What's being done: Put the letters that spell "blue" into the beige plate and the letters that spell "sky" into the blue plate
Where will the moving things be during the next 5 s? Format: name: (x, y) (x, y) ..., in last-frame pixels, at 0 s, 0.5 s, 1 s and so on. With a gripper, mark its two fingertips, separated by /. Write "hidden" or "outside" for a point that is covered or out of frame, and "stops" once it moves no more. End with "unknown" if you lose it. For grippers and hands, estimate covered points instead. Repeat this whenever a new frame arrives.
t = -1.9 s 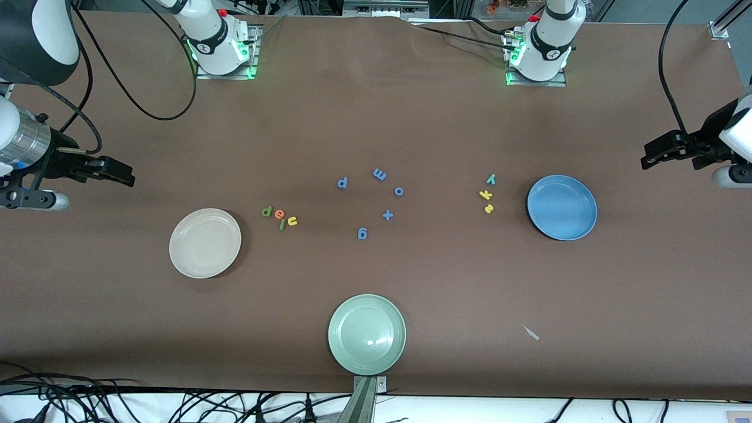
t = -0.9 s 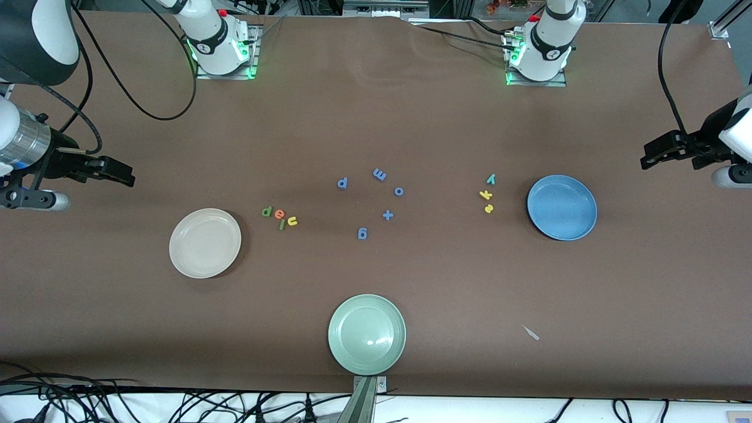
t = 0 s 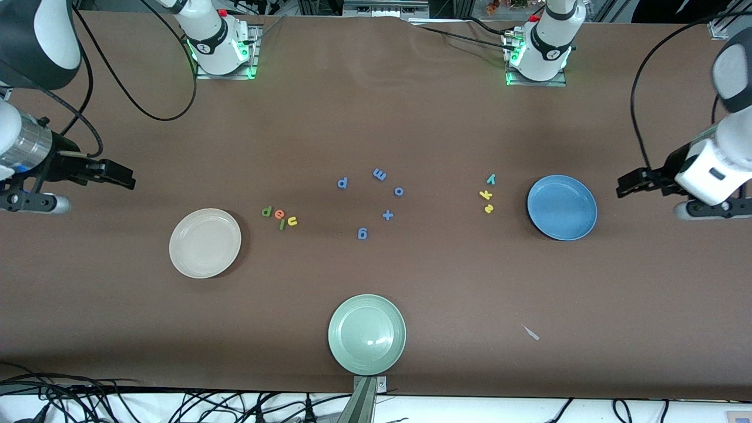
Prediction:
green letter b: (267, 211) (267, 211) (267, 211) (267, 211) (267, 211) (267, 211) (267, 211) (267, 211) (251, 214) (224, 217) hidden
robot's left gripper: (619, 193)/(661, 191) (561, 208)/(596, 203) (512, 213)/(542, 209) (484, 219)/(507, 215) (482, 215)/(503, 211) (480, 215)/(500, 212) (480, 213)/(499, 210) (481, 212)/(497, 210) (483, 212)/(494, 210) (484, 212)/(493, 210) (490, 218)/(499, 216)
robot's right gripper: (90, 182)/(132, 186) (137, 210)/(175, 211) (210, 225)/(245, 230) (233, 227)/(264, 233) (242, 215)/(271, 222) (243, 207)/(271, 214) (246, 207)/(271, 213) (257, 209)/(266, 211) (251, 209)/(259, 211) (204, 222)/(213, 223) (205, 223)/(227, 226)

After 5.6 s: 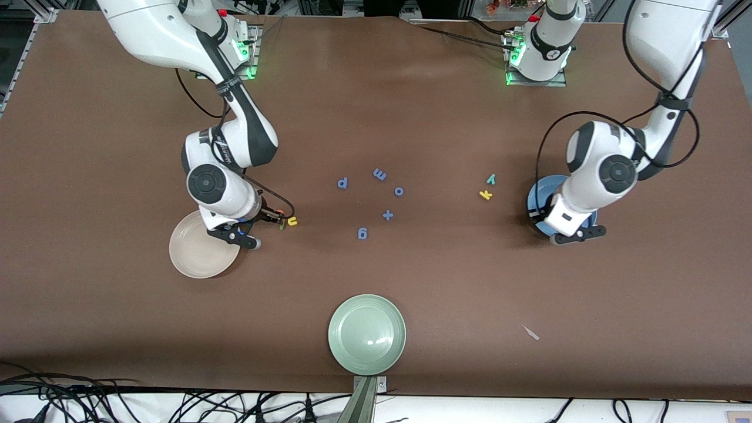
green letter l: (282, 224) (282, 224) (282, 224) hidden hidden hidden hidden (227, 247) stops
yellow letter k: (485, 195) (485, 195) (485, 195) (485, 195) hidden hidden hidden hidden hidden (516, 210) (551, 210)
robot's left gripper: (534, 221)/(543, 219) (555, 218)/(570, 216) (523, 214)/(541, 210) (489, 203)/(506, 195) (478, 199)/(493, 187) (483, 203)/(496, 191) (483, 203)/(494, 192) (483, 202)/(490, 195) (485, 202)/(490, 197) (520, 217)/(526, 212) (551, 215)/(558, 210)
robot's right gripper: (257, 214)/(277, 221) (262, 221)/(280, 228) (272, 227)/(286, 232) (277, 227)/(288, 231) (281, 229)/(284, 230) (244, 238)/(247, 239) (206, 242)/(217, 243) (240, 234)/(256, 239) (277, 222)/(297, 233) (283, 219)/(299, 235) (286, 214)/(300, 231)

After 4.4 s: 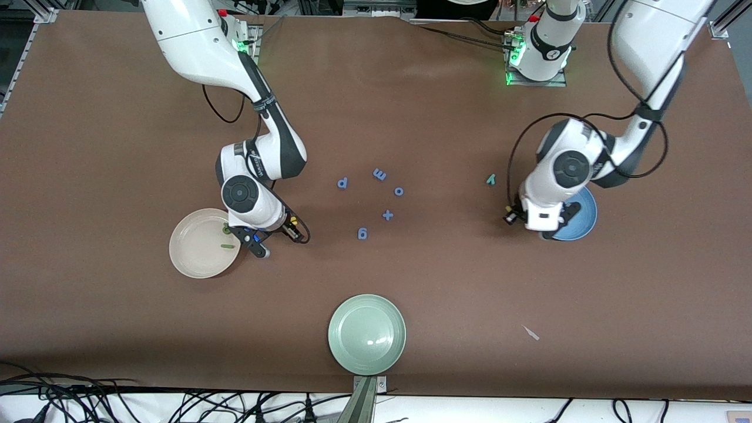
yellow letter u: (293, 221) hidden hidden hidden hidden hidden hidden hidden hidden (213, 241) (213, 241)
yellow letter k: (510, 210) (551, 210) stops
robot's left gripper: (511, 216)/(517, 210) (551, 216)/(557, 212) (537, 209)/(554, 198) (501, 197)/(519, 188) (491, 190)/(509, 186) (487, 185)/(505, 181) (486, 182)/(500, 180) stops
robot's right gripper: (281, 220)/(297, 235) (286, 214)/(300, 232) (286, 215)/(298, 230) (290, 221)/(296, 228) (270, 224)/(276, 230) (211, 233)/(220, 238) (212, 228)/(230, 239) (254, 217)/(272, 230) (269, 212)/(286, 225) stops

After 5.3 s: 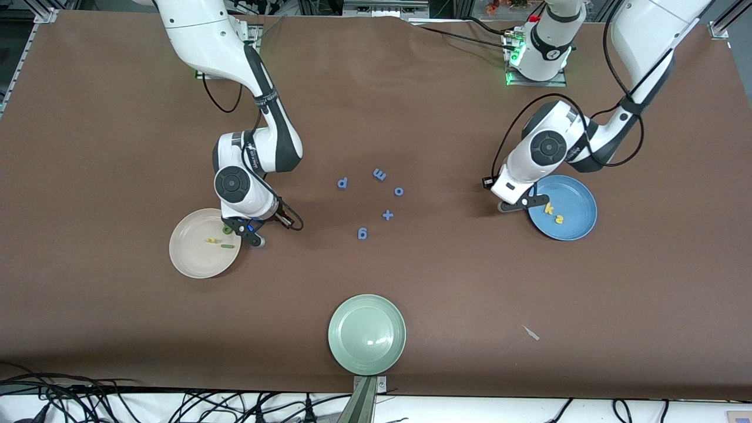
robot's left gripper: (494, 187)/(502, 186) (543, 201)/(552, 199) (565, 199)/(574, 197) (560, 201)/(584, 196) (589, 207)/(621, 196) (657, 204)/(694, 187) (673, 198)/(711, 180) (664, 174)/(707, 160) (653, 154)/(700, 142) (643, 129)/(690, 121) (637, 130)/(683, 124)
robot's right gripper: (278, 214)/(285, 219) (245, 217)/(253, 221) (196, 231)/(205, 234) (198, 237)/(206, 241) (193, 236)/(211, 243) (193, 235)/(213, 243) (154, 214)/(189, 223) (109, 174)/(153, 178) (75, 145)/(124, 144) (79, 146)/(126, 147) (75, 150)/(123, 151)

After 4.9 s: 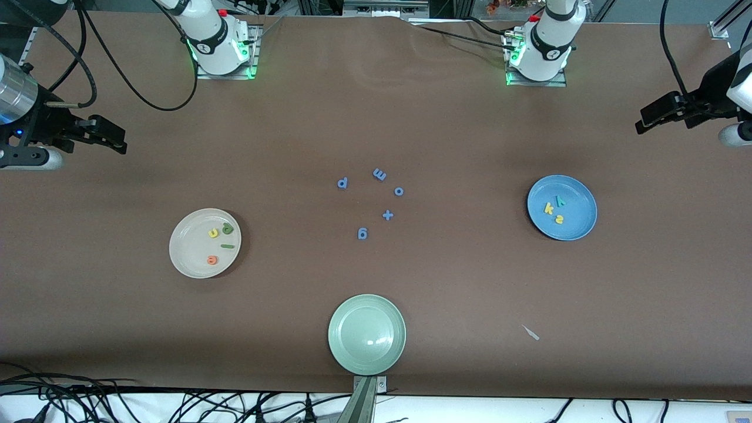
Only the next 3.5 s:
robot's left gripper: (638, 129)/(684, 124) (640, 134)/(686, 128) (638, 138)/(685, 134) (639, 138)/(687, 139) (644, 145)/(693, 145) stops
robot's right gripper: (76, 150)/(123, 151) (65, 151)/(113, 152) (68, 162)/(116, 164) (72, 174)/(119, 175) (69, 172)/(117, 174) (71, 171)/(119, 173) (75, 169)/(122, 171) (77, 168)/(124, 169)

